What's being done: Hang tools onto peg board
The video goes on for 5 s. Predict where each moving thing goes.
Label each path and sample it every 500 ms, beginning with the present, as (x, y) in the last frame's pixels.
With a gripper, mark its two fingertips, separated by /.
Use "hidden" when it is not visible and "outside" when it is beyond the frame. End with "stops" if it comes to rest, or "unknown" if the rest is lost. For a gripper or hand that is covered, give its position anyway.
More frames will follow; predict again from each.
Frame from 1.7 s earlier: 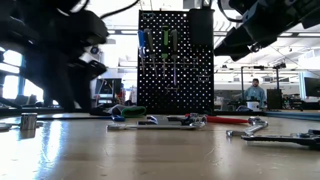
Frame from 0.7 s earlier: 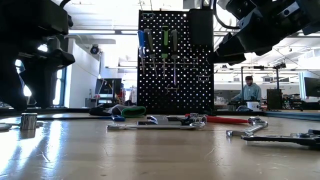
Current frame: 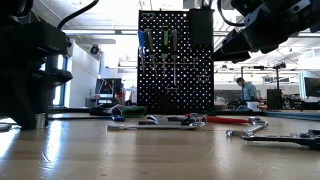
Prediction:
chrome socket: (38, 121) (75, 93) (98, 76) hidden hidden (198, 4) (197, 20) (192, 59) (188, 98) (189, 114) (190, 115)
robot's left gripper: (43, 127)/(37, 129) (67, 113)/(62, 114) (135, 47)/(134, 46) outside outside (191, 6)/(192, 6) (191, 9)/(192, 9) (191, 9)/(194, 9) (191, 9)/(193, 9) outside outside
robot's right gripper: (220, 50)/(211, 57) (220, 50)/(211, 57) (222, 52)/(213, 60) (222, 51)/(214, 58) (219, 49)/(213, 56) (218, 49)/(212, 56) (217, 48)/(211, 55) (217, 47)/(211, 54) (217, 49)/(212, 56) (210, 99)/(210, 97) (191, 104)/(197, 103)

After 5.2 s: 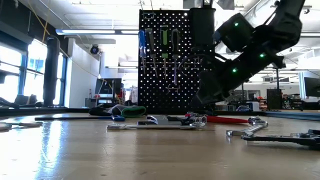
chrome socket: (190, 115) (190, 115) (185, 116) (177, 115) (177, 115) (177, 115) (177, 116) hidden hidden hidden hidden
robot's left gripper: outside outside outside outside outside outside outside outside outside outside (154, 14)/(149, 11)
robot's right gripper: (189, 105)/(194, 105) (182, 116)/(187, 116) (182, 118)/(182, 118) (184, 104)/(184, 104) (177, 100)/(181, 101) (173, 117)/(177, 117) (170, 121)/(171, 121) (173, 76)/(174, 77) outside outside outside

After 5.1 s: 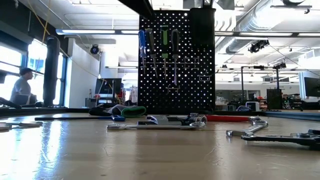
robot's left gripper: (154, 20)/(150, 18) (153, 41)/(149, 40) (152, 54)/(149, 54) (149, 70)/(145, 70) (155, 83)/(150, 85) (162, 102)/(155, 106) (168, 103)/(159, 106) (169, 112)/(156, 116) (169, 121)/(158, 123) (158, 115)/(151, 116) (170, 41)/(165, 41)
robot's right gripper: outside (197, 2)/(197, 5) (197, 4)/(198, 7) outside outside outside outside outside outside outside/(210, 4) outside

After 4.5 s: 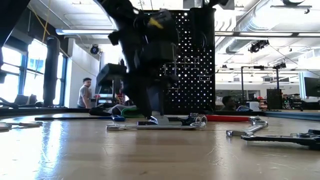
robot's left gripper: (158, 115)/(151, 116) (170, 41)/(165, 41) outside outside outside/(196, 0) (192, 5)/(195, 7) (193, 4)/(196, 6) (192, 5)/(195, 6) (192, 6)/(195, 7) (191, 3)/(195, 5) outside
robot's right gripper: outside/(210, 4) outside (236, 45)/(229, 54) (212, 66)/(209, 75) (207, 61)/(204, 69) (205, 56)/(203, 64) (203, 54)/(202, 62) (204, 53)/(202, 62) (202, 51)/(201, 60) (202, 51)/(200, 60) (204, 55)/(202, 63)

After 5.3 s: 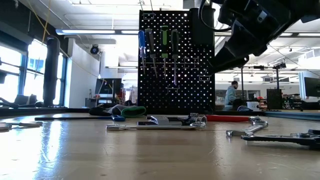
black and grey socket holder: (169, 120) (169, 120) (169, 120) (169, 120) (169, 120) (169, 120) (165, 120) (169, 119) (175, 120) stops
short chrome socket: (200, 120) (200, 120) (200, 120) (200, 120) (200, 120) (200, 120) (200, 120) (200, 120) (217, 121) (240, 120) (261, 120)
wide chrome socket: (194, 120) (194, 120) (194, 120) (194, 120) (194, 120) (194, 120) (194, 120) (195, 120) (201, 120) stops
robot's left gripper: outside outside outside (127, 50)/(120, 53) (124, 90)/(122, 93) (122, 98)/(116, 96) (126, 93)/(121, 92) (129, 94)/(125, 92) (130, 93)/(127, 92) (132, 94)/(128, 91) (149, 108)/(147, 103)
robot's right gripper: (211, 65)/(209, 71) (207, 75)/(201, 80) (186, 93)/(183, 95) (173, 81)/(172, 84) (163, 89)/(160, 94) (160, 135)/(156, 132) (156, 141)/(155, 136) (159, 125)/(158, 120) (162, 98)/(161, 95) (170, 104)/(168, 101) (182, 117)/(178, 116)

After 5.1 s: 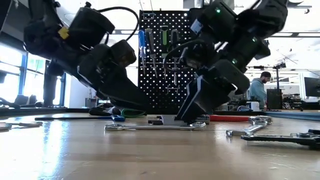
black and grey socket holder: (175, 120) (175, 120) (173, 119) (173, 120) (179, 117) (186, 114) hidden hidden hidden hidden hidden
short chrome socket: (265, 120) (282, 120) (295, 120) (305, 119) (312, 119) (317, 119) hidden hidden hidden hidden hidden
short chrome socket: (202, 118) (216, 119) (245, 119) (267, 120) hidden hidden hidden hidden hidden hidden hidden
wide chrome socket: (202, 120) (210, 120) (213, 120) (211, 120) (212, 120) (215, 120) (217, 120) (219, 120) (221, 120) stops
small chrome socket: hidden hidden hidden hidden hidden (150, 115) (152, 115) (155, 115) (158, 115) (162, 116) (168, 116)
robot's left gripper: (152, 109)/(150, 104) (163, 124)/(162, 121) (164, 122)/(162, 121) (166, 118)/(165, 118) (181, 97)/(180, 96) (183, 96)/(183, 96) (158, 84)/(158, 84) (142, 54)/(142, 54) (142, 58)/(141, 58) (140, 59)/(140, 59) (139, 60)/(138, 60)
robot's right gripper: (183, 118)/(178, 117) (181, 140)/(178, 135) (177, 135)/(176, 131) (177, 136)/(176, 133) (180, 139)/(176, 135) (178, 137)/(177, 136) (179, 115)/(178, 114) (180, 31)/(179, 31) outside outside outside

